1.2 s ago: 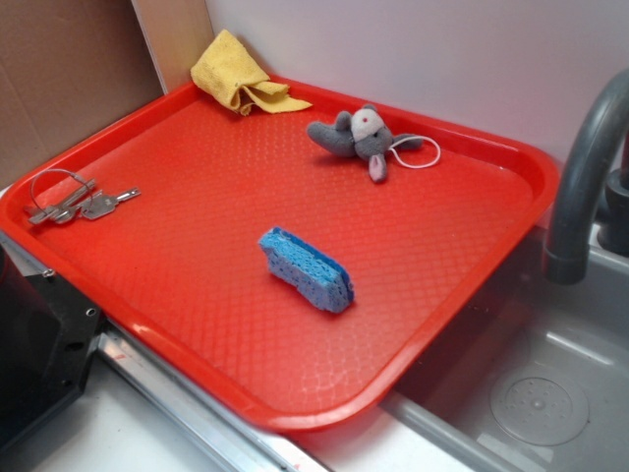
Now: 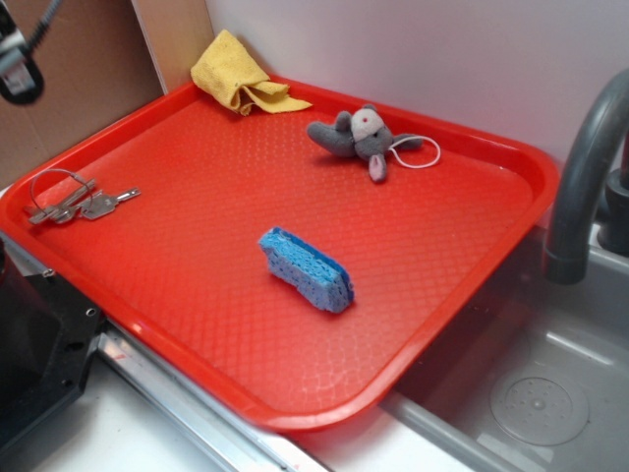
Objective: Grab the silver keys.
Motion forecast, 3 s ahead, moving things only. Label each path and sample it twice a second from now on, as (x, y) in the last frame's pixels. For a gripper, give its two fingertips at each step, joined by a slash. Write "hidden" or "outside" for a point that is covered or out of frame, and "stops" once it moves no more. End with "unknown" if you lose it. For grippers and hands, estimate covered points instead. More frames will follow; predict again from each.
silver keys on a ring: (79, 202) (79, 202) (79, 202) (79, 202) (101, 138) (129, 59) (145, 12)
robot's right gripper: (27, 72)/(44, 100) (23, 145)/(42, 172) (52, 162)/(66, 192) (75, 185)/(85, 203) (75, 183)/(80, 191) (91, 43)/(103, 49) outside

